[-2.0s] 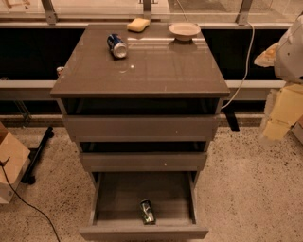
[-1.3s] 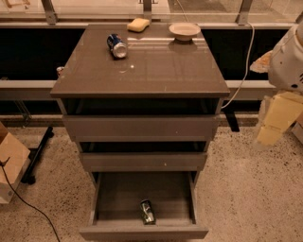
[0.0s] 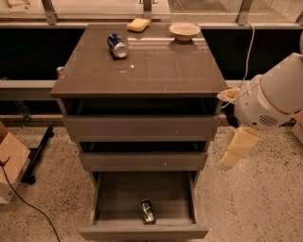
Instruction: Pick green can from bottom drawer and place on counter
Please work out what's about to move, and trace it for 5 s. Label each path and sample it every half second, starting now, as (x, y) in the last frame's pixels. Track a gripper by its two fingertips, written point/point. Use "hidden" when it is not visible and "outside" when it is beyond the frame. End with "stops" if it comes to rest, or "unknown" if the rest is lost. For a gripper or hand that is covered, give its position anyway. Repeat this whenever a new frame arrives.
robot gripper with yellow fingers: (221, 168)/(217, 96) (213, 171)/(212, 100) (190, 180)/(198, 114) (181, 183)/(190, 121) (170, 188)/(182, 130) (160, 194)/(175, 140) (151, 199)/(170, 153) (147, 203)/(167, 159) (142, 207)/(163, 166) (137, 211)/(158, 173) (134, 215)/(155, 181)

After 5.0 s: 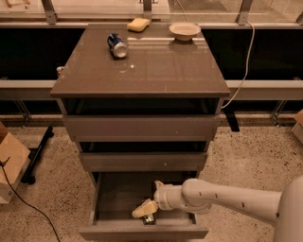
green can: (147, 212) (147, 212) (147, 212) (147, 212) (147, 212) (146, 212) (144, 213) (144, 211) (146, 206) (151, 200) (156, 194)
robot gripper with yellow fingers: (134, 215)/(155, 181) (133, 215)/(155, 183) (131, 214)/(154, 186) (130, 213)/(153, 190) (128, 212)/(152, 193) (130, 214)/(149, 200) (133, 216)/(145, 207) (136, 212)/(143, 208) (139, 205)/(146, 201) (143, 200)/(152, 194) (148, 195)/(158, 186)

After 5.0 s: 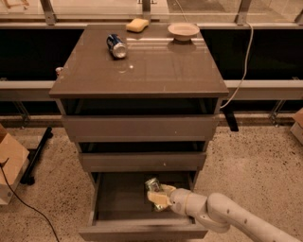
green can: (156, 194) (163, 191) (169, 187) (171, 171) (172, 155) (171, 134) (169, 102) (166, 76) (162, 58) (160, 55) (153, 57)
robot gripper with yellow fingers: (148, 195)/(158, 186) (153, 192)/(165, 180) (158, 189)/(171, 173) (159, 175)/(172, 158) (160, 161)/(174, 142) (159, 141)/(174, 120) (156, 110)/(171, 87) (154, 85)/(169, 62) (151, 66)/(166, 43) (150, 62)/(163, 42) (143, 63)/(155, 45)

